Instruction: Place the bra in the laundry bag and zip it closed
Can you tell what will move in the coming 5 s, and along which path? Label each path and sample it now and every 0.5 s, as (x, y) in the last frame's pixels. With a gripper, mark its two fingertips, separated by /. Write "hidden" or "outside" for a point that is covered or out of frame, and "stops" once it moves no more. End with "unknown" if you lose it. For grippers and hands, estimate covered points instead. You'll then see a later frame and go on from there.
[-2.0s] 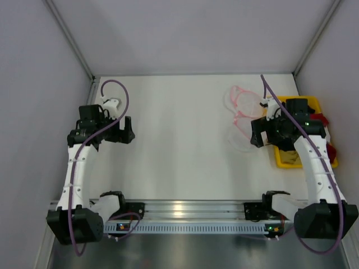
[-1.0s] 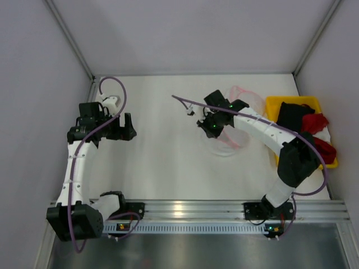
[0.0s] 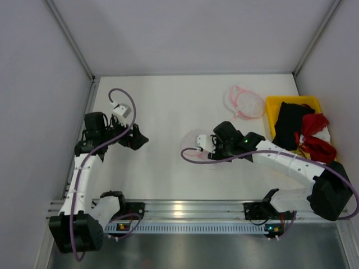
pink-trimmed mesh laundry bag: (204, 147) (204, 147) (204, 147) (206, 153) (208, 159) (190, 138) (179, 118) (177, 112) stops
robot's left gripper: (135, 132)/(148, 139) (167, 143)/(171, 160) (185, 151)/(186, 166) (192, 148)/(192, 152) (189, 137)/(189, 137) (162, 133)/(162, 133) (152, 121)/(152, 121) (144, 113)/(149, 111) (118, 88)/(134, 90) (145, 106)/(160, 116) (150, 109)/(166, 119)
robot's right gripper: (221, 155)/(222, 146) (231, 139)/(242, 128) (230, 139)/(244, 131) (233, 140)/(248, 133) (237, 142)/(252, 135) (238, 137)/(253, 130) (237, 137)/(253, 130) (238, 135)/(253, 128) (254, 102)/(274, 92) (279, 118)/(295, 117) (278, 129)/(290, 129)

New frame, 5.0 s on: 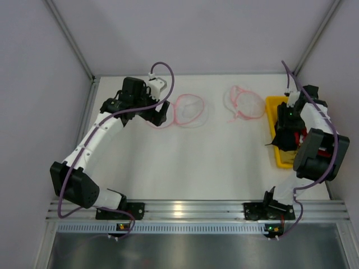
black bra: (289, 125) (288, 125) (284, 125) (266, 118) (232, 136) (209, 159) (204, 164) stops
robot's left gripper: (150, 109)/(165, 119) (148, 109)/(164, 119) (149, 110)/(165, 119) (146, 106)/(163, 112) (134, 114)/(151, 117) (134, 132)/(149, 141) (150, 136)/(161, 143) (160, 136)/(171, 143) (168, 139)/(169, 140) (160, 131)/(164, 133) (157, 140)/(172, 146)
robot's right gripper: (278, 129)/(290, 129) (284, 134)/(284, 134) (289, 117)/(289, 117) (275, 103)/(275, 103) (218, 130)/(218, 130) (216, 165)/(216, 165) (232, 154)/(236, 142) (244, 143)/(258, 131) (243, 141)/(257, 130) stops

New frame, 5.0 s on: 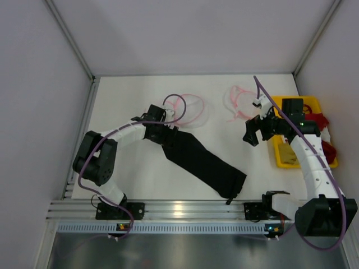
black bra: (203, 164) (204, 163) (195, 158) (144, 138) (91, 124) (82, 117) (112, 130) (140, 141) (173, 147) (190, 152) (190, 152)
robot's left gripper: (157, 140)/(172, 146) (169, 136)/(174, 139) (163, 130)/(163, 130) (116, 117)/(116, 117) (71, 101)/(71, 101) (69, 93)/(69, 93) (123, 120)/(123, 120) (166, 134)/(166, 134) (208, 142)/(208, 142) (206, 136)/(219, 141) (134, 127)/(144, 125)
robot's right gripper: (244, 138)/(258, 128) (244, 138)/(259, 128) (246, 138)/(260, 128) (247, 135)/(262, 125) (247, 133)/(262, 122) (247, 134)/(262, 122) (247, 136)/(261, 125) (247, 140)/(262, 129) (253, 141)/(269, 132) (256, 142)/(270, 136) (246, 154)/(254, 149)

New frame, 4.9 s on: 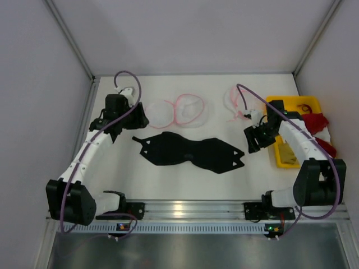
robot's left gripper: (139, 122)/(149, 122) (128, 129)/(138, 127) (128, 130)/(138, 128) (128, 138)/(138, 136) (129, 142)/(138, 140) (132, 149)/(140, 147) (135, 143)/(144, 142) (142, 144)/(143, 144) (150, 138)/(150, 138) (178, 138)/(178, 138) (180, 137)/(194, 142)
robot's right gripper: (249, 152)/(258, 148) (236, 157)/(244, 151) (242, 153)/(242, 153) (230, 144)/(230, 144) (211, 155)/(212, 154) (204, 153)/(206, 151) (201, 151)/(211, 143) (219, 130)/(232, 122) (234, 138)/(247, 133) (241, 124)/(256, 120) (237, 140)/(250, 139)

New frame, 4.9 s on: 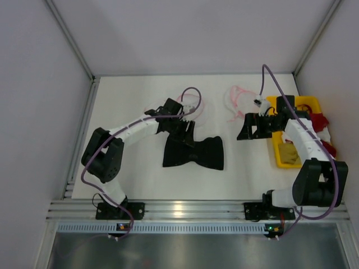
black bra: (194, 152) (194, 152) (194, 152) (194, 152) (194, 152) (193, 150) (192, 146) (195, 147) (198, 150) (201, 150) (202, 150)
robot's left gripper: (184, 143)/(194, 145) (146, 105)/(165, 110) (146, 136)/(157, 137) (159, 153)/(165, 152) (164, 154)/(167, 153) (166, 150)/(166, 150) (163, 144)/(163, 144) (180, 146)/(180, 146) (205, 154)/(205, 154) (212, 154)/(212, 154) (216, 151)/(216, 151)
robot's right gripper: (238, 138)/(251, 137) (245, 125)/(262, 120) (240, 134)/(255, 131) (228, 147)/(239, 149) (221, 150)/(229, 153) (220, 155)/(223, 156) (220, 153)/(220, 153) (211, 150)/(211, 150) (210, 152)/(210, 152) (211, 153)/(216, 154) (210, 156)/(216, 158)

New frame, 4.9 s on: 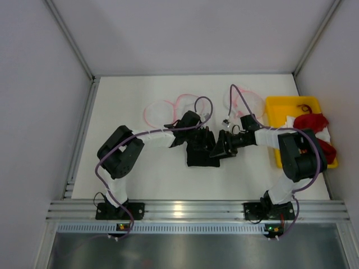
black bra: (203, 150) (202, 149) (203, 147) (200, 153) (199, 159) (197, 165) (194, 171) (192, 174) (189, 175) (186, 174) (180, 164)
robot's left gripper: (215, 152)/(215, 152) (214, 150)/(215, 150) (194, 134)/(202, 135) (174, 131)/(180, 146) (182, 144)/(178, 167) (188, 149)/(183, 170) (190, 153)/(184, 173) (191, 160)/(184, 180) (192, 165)/(186, 182) (187, 175)/(187, 175) (181, 167)/(181, 168)
robot's right gripper: (210, 155)/(216, 157) (212, 156)/(212, 156) (214, 154)/(214, 154) (208, 160)/(208, 160) (204, 164)/(204, 164) (198, 170)/(198, 170) (193, 175)/(193, 175) (192, 178)/(192, 178) (192, 175)/(192, 175) (191, 173)/(189, 168) (197, 132)/(202, 116)

